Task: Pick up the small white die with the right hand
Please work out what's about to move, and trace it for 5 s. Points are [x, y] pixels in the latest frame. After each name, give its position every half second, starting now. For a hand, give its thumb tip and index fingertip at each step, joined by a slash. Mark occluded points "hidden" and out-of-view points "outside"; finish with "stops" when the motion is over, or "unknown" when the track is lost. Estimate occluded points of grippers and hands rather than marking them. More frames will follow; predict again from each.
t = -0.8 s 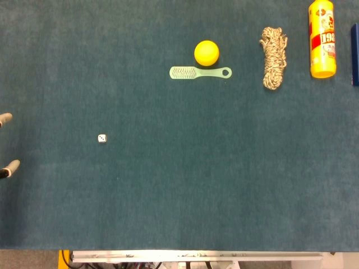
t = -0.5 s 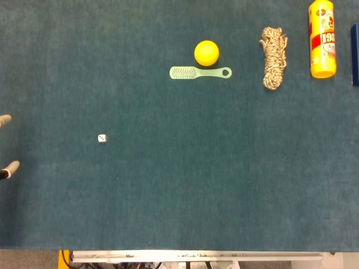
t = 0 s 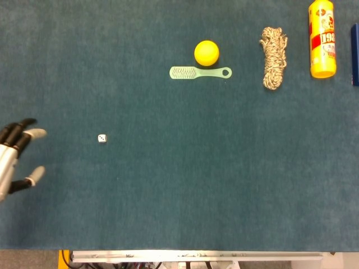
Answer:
five-fingered robot hand: [43, 168]/[45, 133] [80, 181]/[103, 156] [80, 182]/[115, 159] [84, 170]/[117, 148] [86, 164]/[115, 145] [90, 156]/[116, 138] [88, 154]/[111, 136] [89, 155]/[112, 137] [88, 155]/[111, 139] [86, 155]/[107, 139] [84, 155]/[105, 138]

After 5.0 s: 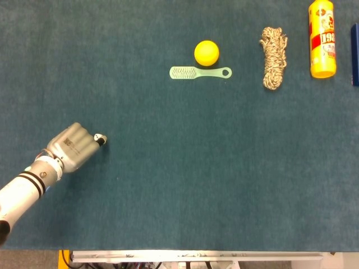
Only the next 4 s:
small white die: [98, 137] [94, 137] [90, 136] [90, 136] [90, 136] [87, 135] [82, 134] [79, 132] [75, 131]
five-fingered robot hand: [84, 155]/[105, 138] [79, 154]/[101, 137] [76, 152]/[99, 135] [78, 155]/[101, 138] [79, 155]/[100, 139] [74, 154]/[95, 138] [69, 152]/[90, 136] [64, 150]/[85, 132] [58, 147]/[79, 129]

